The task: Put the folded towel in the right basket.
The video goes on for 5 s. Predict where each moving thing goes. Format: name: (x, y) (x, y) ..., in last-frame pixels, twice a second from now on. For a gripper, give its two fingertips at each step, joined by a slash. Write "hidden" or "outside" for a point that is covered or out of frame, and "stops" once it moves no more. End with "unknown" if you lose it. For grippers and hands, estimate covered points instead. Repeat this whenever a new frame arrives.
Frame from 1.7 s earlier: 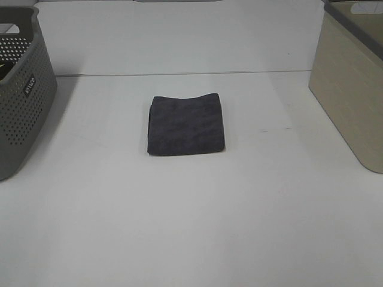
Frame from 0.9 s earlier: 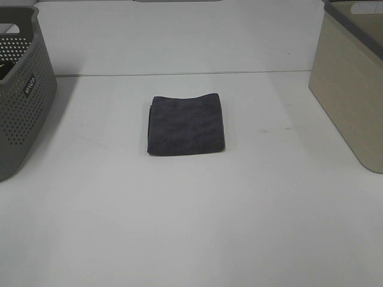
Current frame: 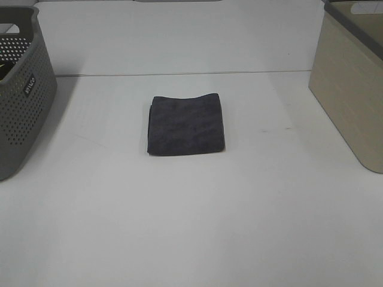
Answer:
black robot gripper: outside outside outside outside outside outside outside outside outside (203, 101)/(237, 112) (197, 110)/(229, 123)

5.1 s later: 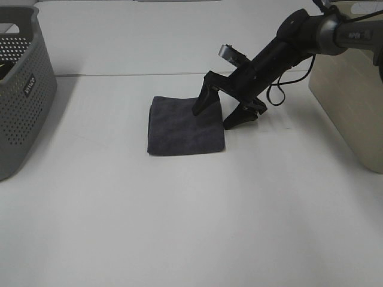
dark grey folded towel: (186, 125) (187, 125) (203, 111) (287, 37) (353, 19) hidden hidden hidden hidden hidden hidden
black robot gripper: (195, 114)/(226, 127) (205, 125)/(214, 124) (214, 95)/(220, 94) outside outside outside outside outside outside (375, 73)/(379, 72) outside

